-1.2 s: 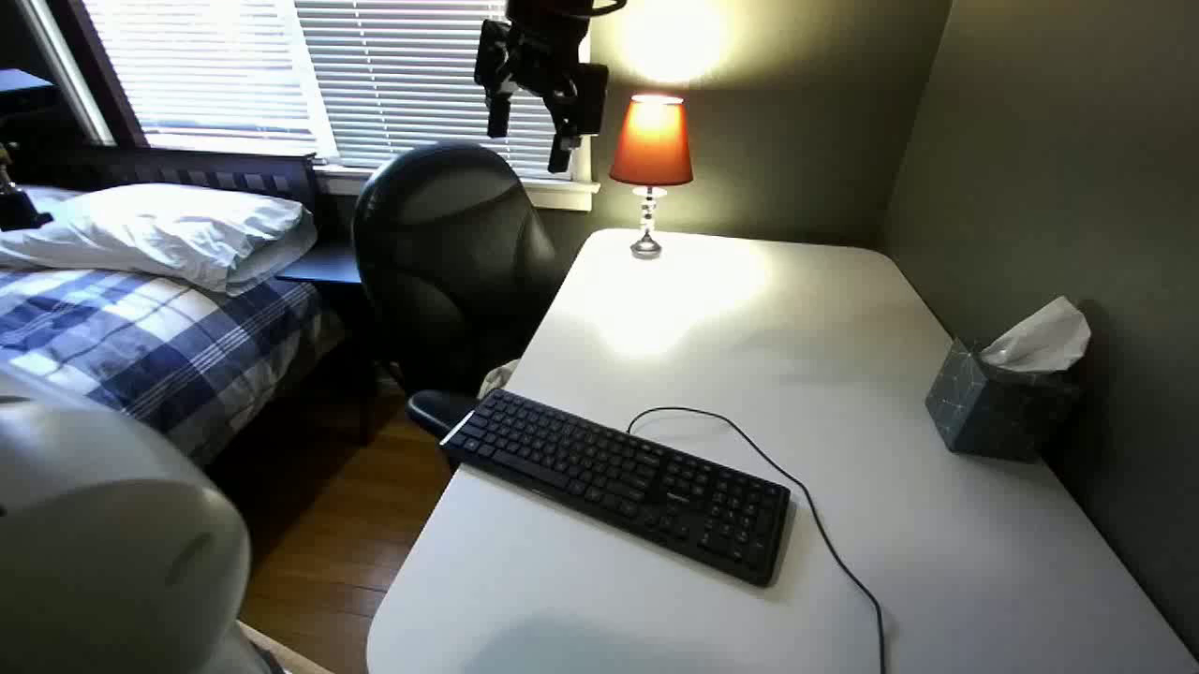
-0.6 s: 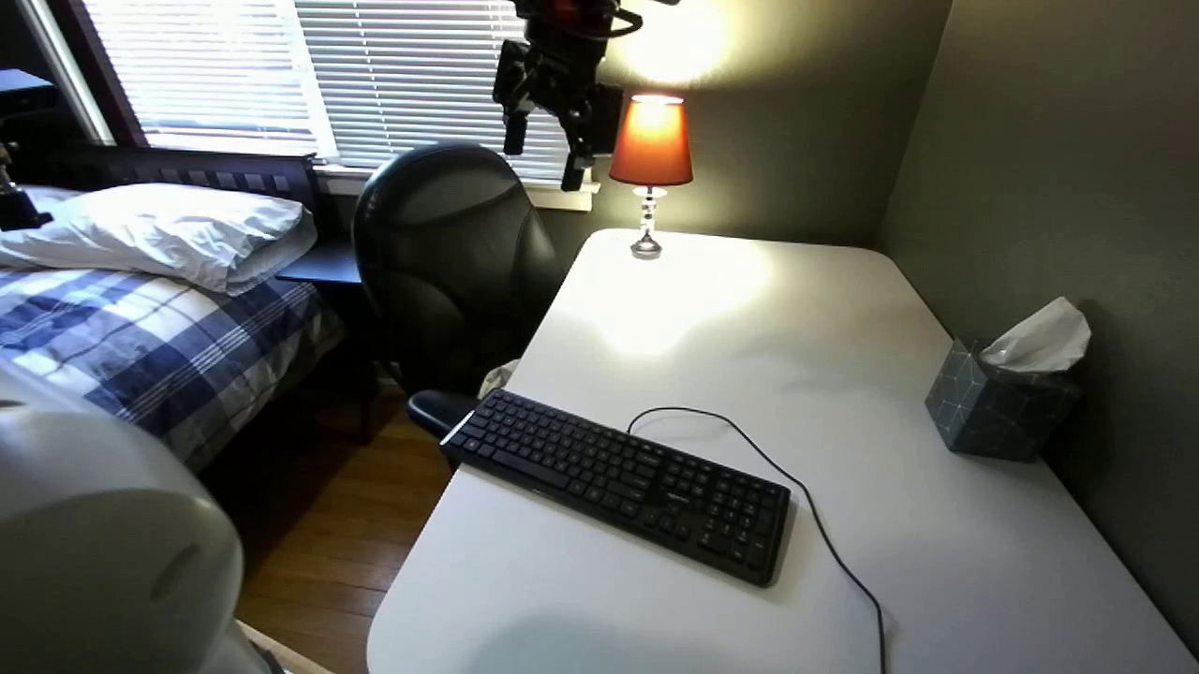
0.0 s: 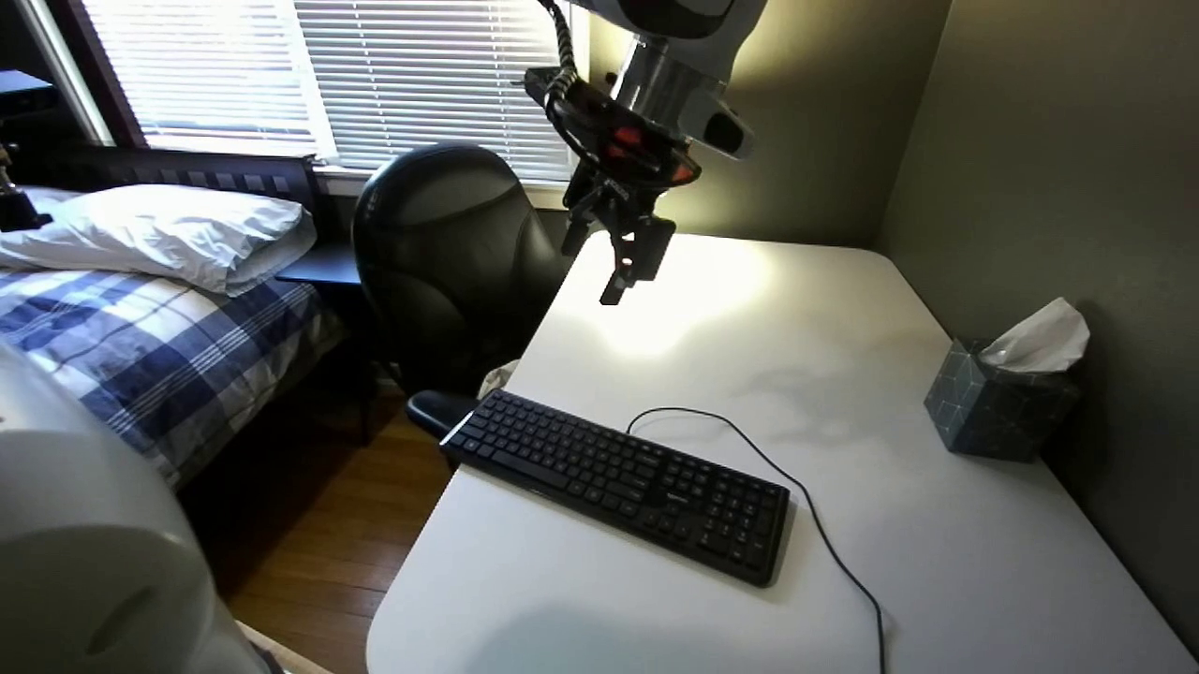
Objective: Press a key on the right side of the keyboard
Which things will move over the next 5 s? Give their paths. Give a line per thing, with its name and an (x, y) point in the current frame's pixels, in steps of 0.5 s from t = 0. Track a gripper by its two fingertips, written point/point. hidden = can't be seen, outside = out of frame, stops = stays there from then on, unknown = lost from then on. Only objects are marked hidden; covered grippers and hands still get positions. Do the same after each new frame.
gripper: (610, 303)/(572, 258) (626, 358)/(605, 303) (633, 399)/(624, 358) (648, 421)/(646, 413) (668, 444)/(668, 443) (679, 460)/(679, 459) (682, 461)/(682, 461) (685, 466)/(684, 465) (691, 469)/(690, 468) stops

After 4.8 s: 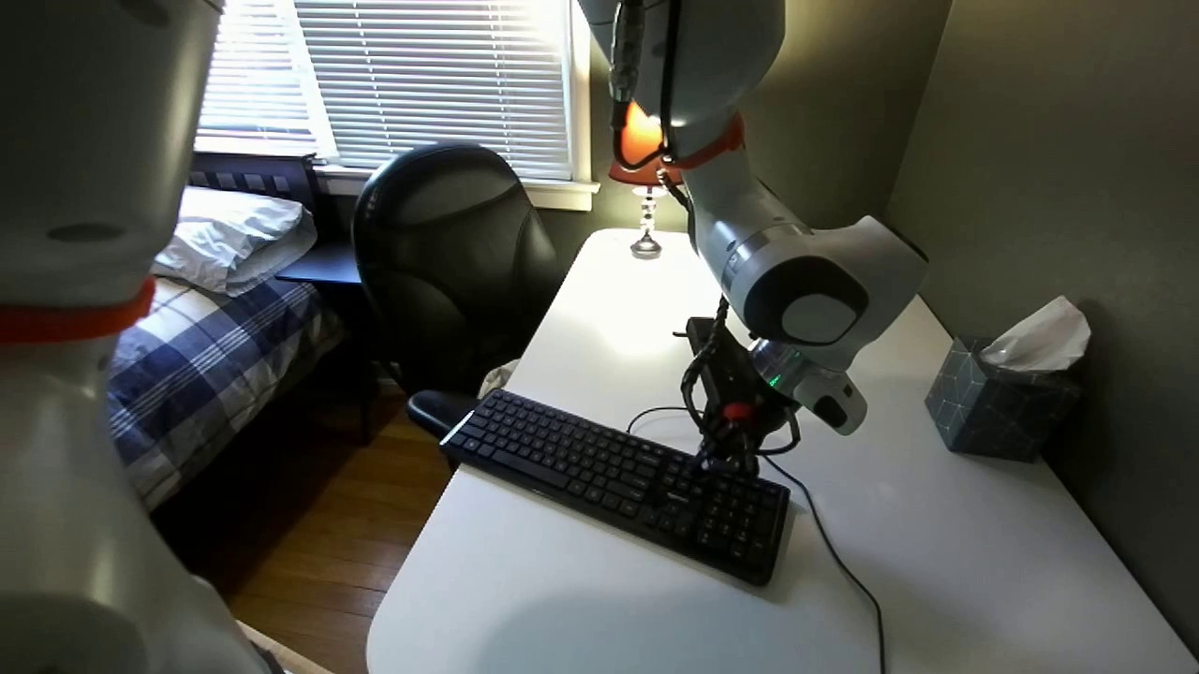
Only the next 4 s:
gripper: (695, 475)/(694, 475) (694, 476)/(694, 475) (694, 477)/(694, 477) (694, 478)/(694, 478) (694, 479)/(694, 478) (694, 477)/(694, 476) (693, 470)/(690, 457) (704, 477)/(687, 435) (711, 472)/(681, 422)

